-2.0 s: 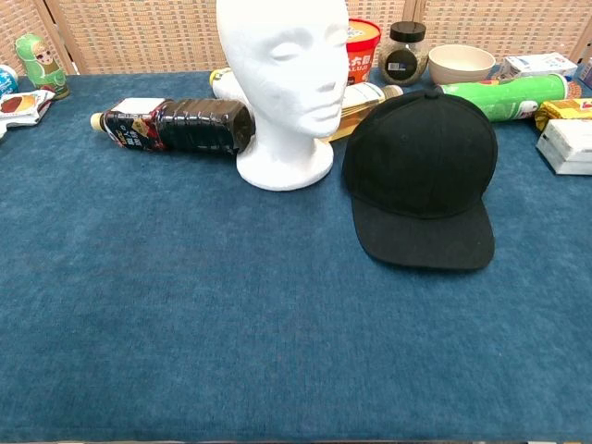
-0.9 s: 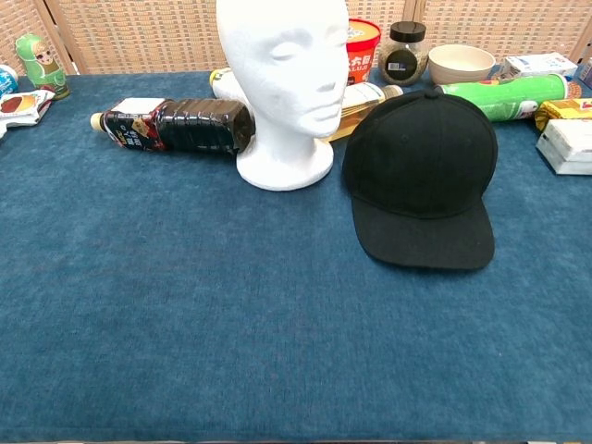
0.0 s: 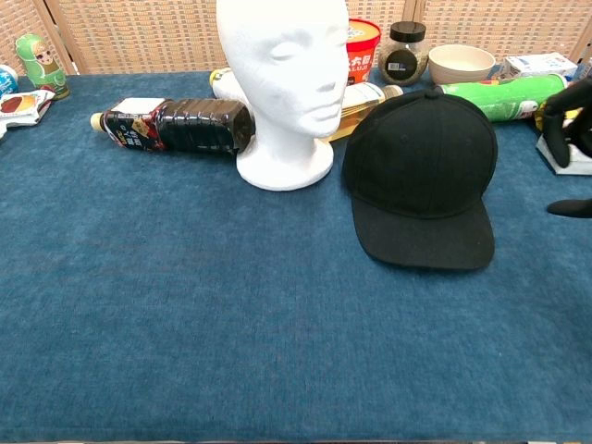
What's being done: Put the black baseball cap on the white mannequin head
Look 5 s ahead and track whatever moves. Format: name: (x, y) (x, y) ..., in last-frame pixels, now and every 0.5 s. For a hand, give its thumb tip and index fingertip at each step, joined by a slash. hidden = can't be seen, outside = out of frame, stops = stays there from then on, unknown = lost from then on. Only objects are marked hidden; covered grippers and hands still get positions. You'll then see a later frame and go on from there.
black baseball cap: (421, 178) (421, 178) (421, 178) (421, 178) (421, 178) (421, 175) (420, 154) (417, 127) (414, 111) (413, 100) (418, 93)
five-fingered robot hand: (549, 209)/(564, 166) (475, 234)/(483, 192) (433, 264)/(435, 227) (433, 275)/(431, 241) (435, 274)/(433, 243) (434, 272)/(432, 242) (442, 240)/(446, 214) (455, 194)/(459, 167) (457, 163)/(465, 139) (456, 139)/(456, 124) (458, 126)/(458, 101)

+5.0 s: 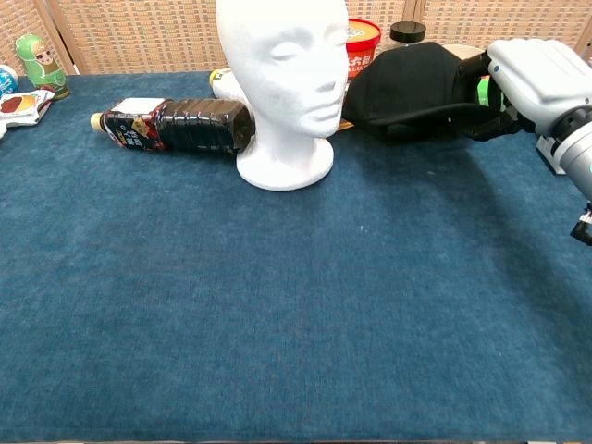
black baseball cap: (418, 93) (438, 81) (458, 32) (455, 6) hidden hidden hidden (273, 0) (279, 0) stops
five-fingered robot hand: (458, 126)/(458, 101) (475, 89)/(472, 58) outside outside outside outside outside outside outside outside outside

